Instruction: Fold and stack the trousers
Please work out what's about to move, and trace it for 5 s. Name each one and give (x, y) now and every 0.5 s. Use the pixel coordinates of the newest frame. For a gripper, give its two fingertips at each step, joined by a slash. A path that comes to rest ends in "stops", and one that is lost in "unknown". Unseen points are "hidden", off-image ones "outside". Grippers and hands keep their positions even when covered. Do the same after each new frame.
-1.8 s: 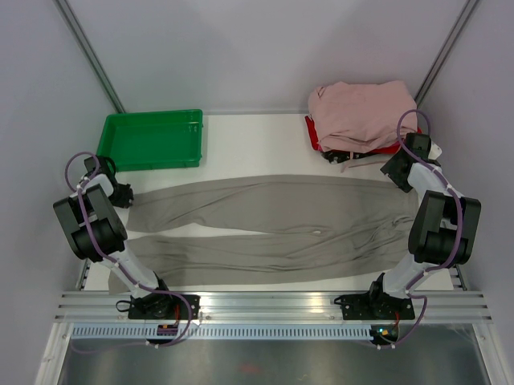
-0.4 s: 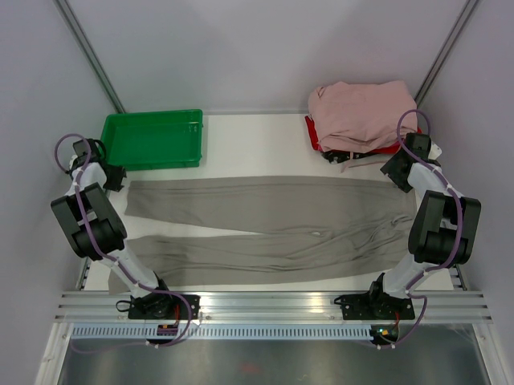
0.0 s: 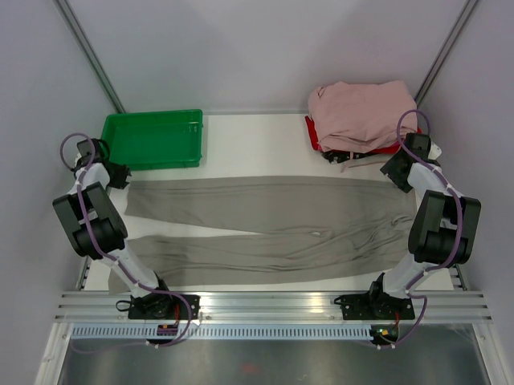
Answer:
robot's left gripper: (128, 182)/(130, 176) (133, 185)/(134, 182) (134, 190)/(135, 187) (134, 188)/(135, 186) (133, 187)/(134, 183) (133, 184)/(133, 184) (131, 179)/(131, 179) (129, 170)/(129, 170) (132, 171)/(132, 171) (128, 174)/(128, 174) (126, 179)/(129, 162)

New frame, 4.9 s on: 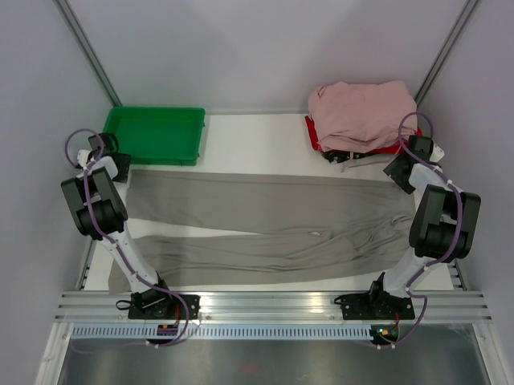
robot's left gripper: (127, 176)/(129, 163) (115, 167)/(120, 156) (150, 192)/(150, 192) (156, 187)/(156, 187) (152, 182)/(152, 182) (133, 186)/(142, 169) (136, 249)/(140, 229) (134, 253)/(135, 242) (135, 250)/(136, 244) (130, 236)/(130, 235) (127, 239)/(128, 232)
robot's right gripper: (390, 175)/(404, 187) (414, 174)/(420, 180) (398, 199)/(398, 199) (398, 195)/(398, 195) (400, 185)/(400, 185) (397, 169)/(413, 183) (395, 184)/(412, 201) (388, 175)/(405, 192) stops

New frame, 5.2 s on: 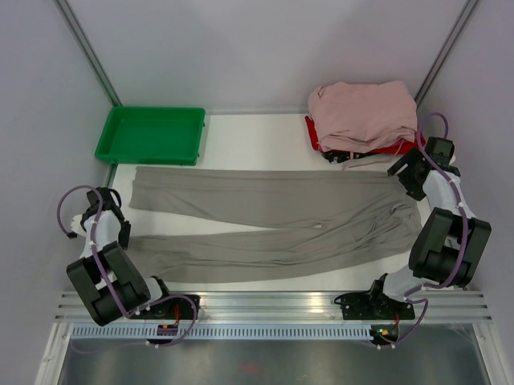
robot's left gripper: (124, 248)/(126, 240) (127, 246)/(128, 235) (125, 250)/(126, 241) (122, 245)/(123, 239) (122, 242)/(124, 233) (122, 239)/(123, 233) (122, 237)/(124, 229) (125, 236)/(125, 236) (119, 225)/(119, 225) (119, 216)/(119, 216) (118, 226)/(121, 204)
robot's right gripper: (390, 175)/(407, 192) (388, 178)/(405, 195) (388, 178)/(405, 195) (388, 179)/(405, 196) (389, 179)/(406, 196) (389, 179)/(406, 196) (389, 179)/(405, 196) (390, 178)/(406, 195) (389, 177)/(405, 195) (390, 181)/(407, 198) (402, 197)/(419, 219)

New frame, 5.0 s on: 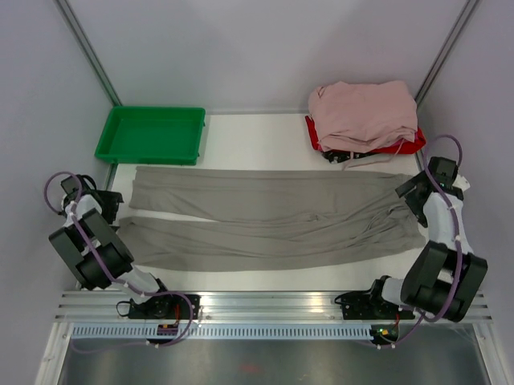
robot's left gripper: (118, 226)/(121, 204) (115, 229)/(121, 205) (107, 223)/(114, 199) (102, 235)/(111, 210) (118, 253)/(125, 228) (130, 266)/(132, 246) (133, 260)/(133, 256) (130, 262)/(130, 262) (129, 262)/(129, 261) (114, 249)/(120, 227) (117, 250)/(123, 227)
robot's right gripper: (402, 197)/(419, 219) (411, 230)/(421, 256) (422, 250)/(422, 250) (428, 265)/(428, 266) (422, 189)/(437, 208) (407, 173)/(423, 192) (398, 183)/(408, 196) (407, 187)/(408, 188) (402, 165)/(416, 181) (416, 169)/(435, 191) (406, 228)/(421, 252)

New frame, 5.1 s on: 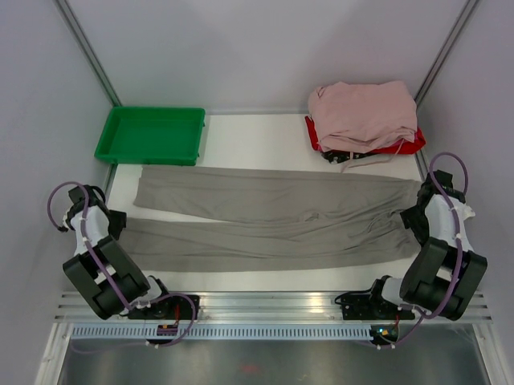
robot's left gripper: (117, 251)/(123, 228) (114, 246)/(120, 224) (116, 251)/(123, 228) (115, 254)/(123, 231) (115, 256)/(122, 233) (112, 252)/(119, 228) (112, 252)/(120, 229) (113, 253)/(120, 229) (123, 263)/(130, 239) (120, 269)/(124, 244) (126, 277)/(125, 256)
robot's right gripper: (408, 229)/(423, 253) (417, 247)/(425, 267) (422, 244)/(427, 258) (420, 253)/(420, 253) (427, 252)/(427, 252) (417, 231)/(426, 251) (415, 250)/(417, 256) (411, 253)/(418, 267) (421, 261)/(422, 262) (423, 256)/(424, 258) (423, 255)/(423, 256)

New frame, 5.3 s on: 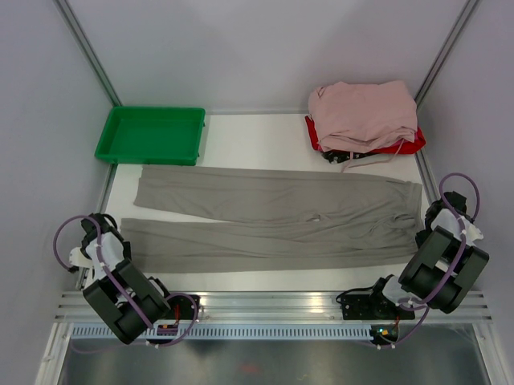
grey trousers: (274, 221) (274, 221) (274, 219) (272, 207) (271, 199) (269, 195) (270, 193) (274, 193) (279, 192) stops
robot's left gripper: (128, 275)/(127, 260) (122, 264)/(122, 264) (116, 260)/(116, 260) (92, 227)/(92, 227) (99, 201)/(99, 201) (108, 181)/(108, 181) (115, 176)/(115, 176) (114, 181)/(114, 181) (104, 178)/(112, 168) (123, 185)/(133, 174) (152, 197)/(158, 189)
robot's right gripper: (423, 255)/(423, 257) (423, 254)/(424, 256) (429, 251)/(429, 251) (440, 236)/(440, 236) (444, 207)/(444, 207) (437, 190)/(437, 190) (431, 180)/(431, 180) (428, 178)/(429, 179) (416, 151)/(432, 163) (407, 149)/(427, 163) (394, 166)/(415, 181)

